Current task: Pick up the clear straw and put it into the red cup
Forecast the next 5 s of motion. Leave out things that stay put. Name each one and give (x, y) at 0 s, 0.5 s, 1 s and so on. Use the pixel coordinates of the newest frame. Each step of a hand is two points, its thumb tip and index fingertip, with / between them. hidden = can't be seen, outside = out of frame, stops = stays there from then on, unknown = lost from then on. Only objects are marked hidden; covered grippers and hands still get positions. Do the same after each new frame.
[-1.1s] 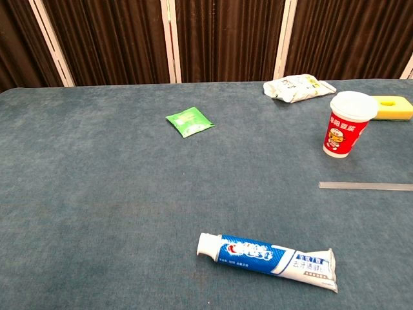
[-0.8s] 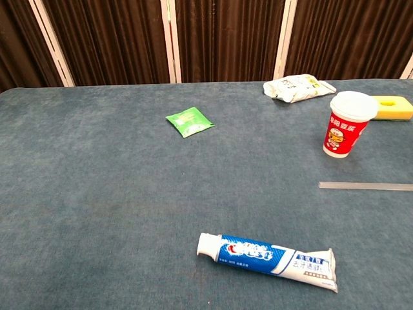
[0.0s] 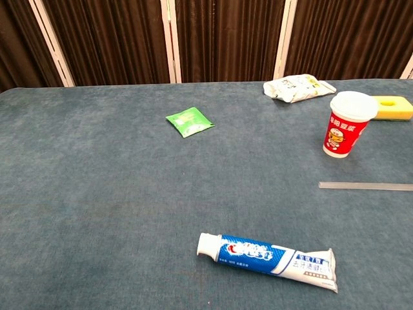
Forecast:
clear plastic straw: (369, 186) (369, 186) (369, 186) (369, 186) (369, 185) (369, 186) (369, 187) (368, 178) (384, 101) (406, 7) (406, 11)
right robot hand: outside outside (410, 181)/(403, 154) (384, 185)/(383, 166) (371, 187)/(371, 174) (367, 191)/(368, 180) (365, 194)/(368, 184) (365, 183)/(369, 175) outside outside outside

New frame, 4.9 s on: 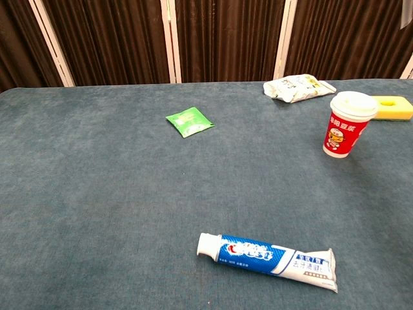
clear plastic straw: (408, 10) (397, 16) (395, 29) (389, 37) (378, 42) (373, 48) (369, 51) (362, 66) (352, 96) (351, 102) (350, 102)
right robot hand: outside outside (396, 14)/(403, 11) (388, 25)/(396, 23) (375, 36)/(383, 33) (369, 45)/(376, 42) (364, 52)/(373, 49) (357, 58)/(367, 54) (352, 65)/(361, 58) (354, 52)/(367, 39) outside

